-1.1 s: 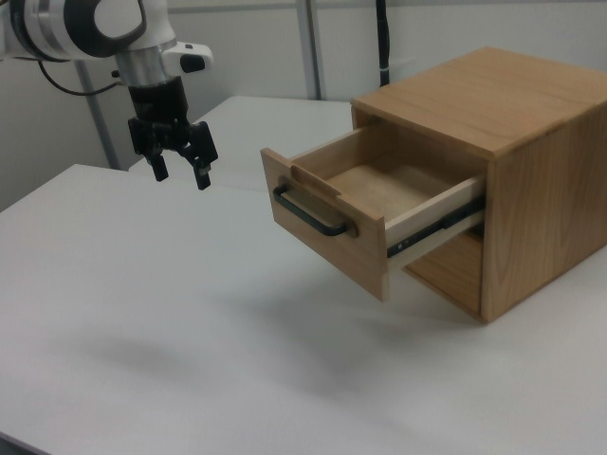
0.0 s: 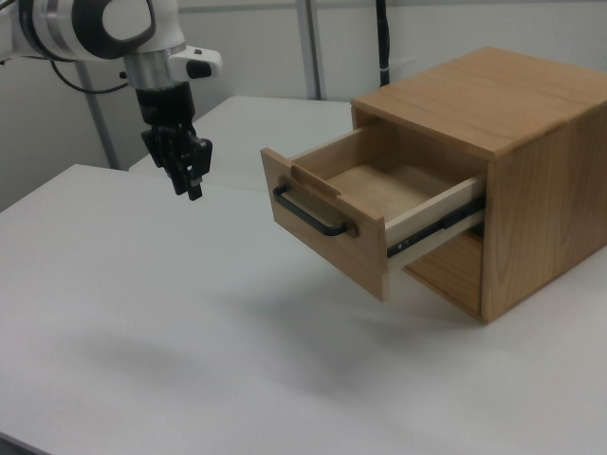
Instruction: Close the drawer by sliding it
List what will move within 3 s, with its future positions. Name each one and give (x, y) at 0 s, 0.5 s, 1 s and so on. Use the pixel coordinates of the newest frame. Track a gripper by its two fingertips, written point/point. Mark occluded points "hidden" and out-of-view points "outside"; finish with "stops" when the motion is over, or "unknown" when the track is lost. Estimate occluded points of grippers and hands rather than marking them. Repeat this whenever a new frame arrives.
wooden drawer with black handle: (376, 199) (390, 192) (405, 185) (433, 171) (457, 159) stops
black robot gripper: (181, 192)/(195, 198) (246, 202)/(256, 207) (310, 212)/(317, 217) (346, 191)/(352, 195) (371, 172)/(377, 176) (341, 177)/(346, 180) (310, 181)/(316, 184)

